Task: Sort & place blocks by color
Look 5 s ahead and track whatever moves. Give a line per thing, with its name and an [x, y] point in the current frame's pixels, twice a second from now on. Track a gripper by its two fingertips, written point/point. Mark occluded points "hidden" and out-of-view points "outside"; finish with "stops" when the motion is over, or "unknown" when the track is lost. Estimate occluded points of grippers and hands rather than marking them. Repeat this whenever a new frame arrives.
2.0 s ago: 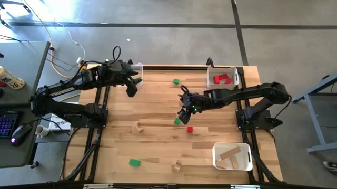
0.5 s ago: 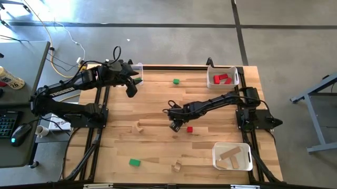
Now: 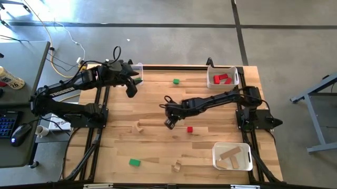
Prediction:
green cube: hidden [156, 97] [152, 92] [146, 85] [143, 79] [142, 75] [141, 73] [142, 71] [142, 71] [140, 70] [138, 65]
robot's left gripper: [139, 74]/[142, 80] [143, 79]/[144, 83] [142, 77]/[139, 79] [141, 76]/[137, 76] [140, 73]/[136, 73] [144, 72]/[138, 73] [142, 71]/[136, 72] [147, 71]/[141, 72] [146, 71]/[143, 72] [146, 68]/[144, 69] [149, 60]/[150, 62]
robot's right gripper: [170, 118]/[172, 115] [159, 105]/[160, 102] [152, 94]/[154, 90] [146, 89]/[147, 84] [142, 83]/[142, 77] [142, 78]/[142, 73] [142, 76]/[142, 71] [142, 73]/[143, 68] [143, 74]/[143, 69] [150, 76]/[154, 63] [159, 87]/[165, 77]

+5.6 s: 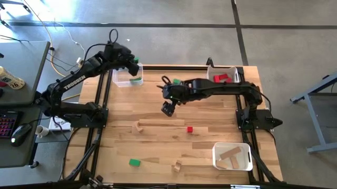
robot's left gripper: [134, 59]/[136, 61] [134, 66]/[136, 68] [134, 72]/[137, 74] [133, 71]/[136, 73] [129, 70]/[134, 74] [129, 72]/[134, 76] [130, 72]/[135, 76] [132, 78]/[136, 83] [135, 87]/[138, 92] [136, 92]/[140, 96] [136, 97]/[140, 102]
robot's right gripper: [164, 104]/[170, 96] [173, 119]/[178, 110] [183, 132]/[187, 123] [189, 136]/[190, 126] [188, 134]/[190, 125] [189, 131]/[190, 126] [188, 126]/[189, 123] [191, 110]/[193, 107] [202, 96]/[204, 93] [209, 86]/[211, 83] [216, 78]/[218, 75]

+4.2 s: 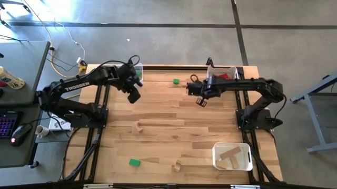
robot's left gripper: [136, 90]/[139, 95] [136, 94]/[140, 99] [136, 98]/[140, 103] [136, 107]/[139, 112] [135, 111]/[137, 118] [138, 111]/[136, 118] [140, 119]/[135, 125] [140, 121]/[135, 126] [140, 126]/[136, 130] [139, 127]/[138, 128] [140, 127]/[140, 127]
robot's right gripper: [205, 92]/[207, 89] [212, 82]/[214, 79] [219, 76]/[221, 74] [223, 74]/[227, 71] [223, 73]/[229, 68] [218, 75]/[224, 71] [213, 74]/[220, 72] [209, 79]/[216, 77] [209, 80]/[216, 77] [208, 80]/[215, 78] [203, 88]/[209, 85]

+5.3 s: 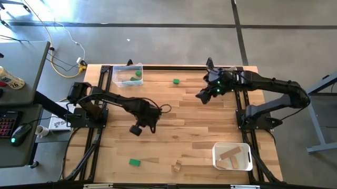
wooden arch block: hidden hidden hidden [183, 103] [187, 103] [190, 102] [191, 103] [198, 110] hidden hidden hidden
robot's left gripper: [145, 124]/[145, 124] [155, 116]/[155, 116] [171, 108]/[171, 108] [183, 105]/[183, 106] [188, 105]/[188, 106] [189, 106]/[189, 106] [188, 103]/[188, 105] [184, 97]/[185, 104] [179, 100]/[180, 106] [176, 102]/[176, 108] [170, 112]/[169, 118]
robot's right gripper: [196, 96]/[201, 92] [194, 106]/[198, 101] [187, 106]/[189, 98] [186, 106]/[186, 97] [186, 107]/[186, 98] [187, 106]/[188, 101] [188, 105]/[189, 102] [196, 112]/[197, 109] [207, 126]/[208, 124] [215, 145]/[217, 142] [223, 155]/[227, 152]

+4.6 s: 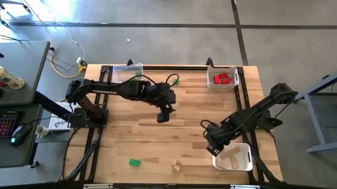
robot's left gripper: [175, 104]/[175, 110] [168, 116]/[167, 122] [160, 130]/[159, 136] [146, 147]/[144, 154] [135, 158]/[132, 164] [137, 158]/[134, 164] [137, 159]/[135, 165] [137, 159]/[135, 164] [137, 160]/[136, 163] [143, 148]/[142, 151] [147, 118]/[147, 121]
robot's right gripper: [216, 148]/[219, 145] [225, 155]/[228, 152] [226, 157]/[231, 152] [225, 157]/[229, 150] [225, 156]/[229, 149] [220, 153]/[224, 146] [211, 146]/[215, 139] [211, 146]/[215, 138] [211, 145]/[215, 138] [208, 145]/[213, 137] [203, 141]/[208, 134]

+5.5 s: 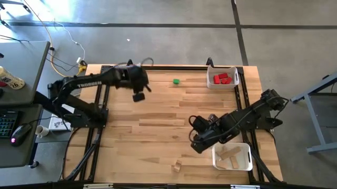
robot's left gripper: [142, 85]/[143, 88] [134, 73]/[135, 75] [129, 73]/[131, 76] [126, 76]/[130, 80] [131, 80]/[135, 84] [129, 88]/[134, 92] [129, 96]/[133, 100] [129, 100]/[133, 105] stops
robot's right gripper: [195, 138]/[199, 131] [192, 130]/[197, 124] [190, 125]/[196, 120] [185, 130]/[189, 124] [185, 144]/[185, 135] [185, 154]/[180, 146] [182, 162]/[176, 155] [183, 167]/[176, 162] stops

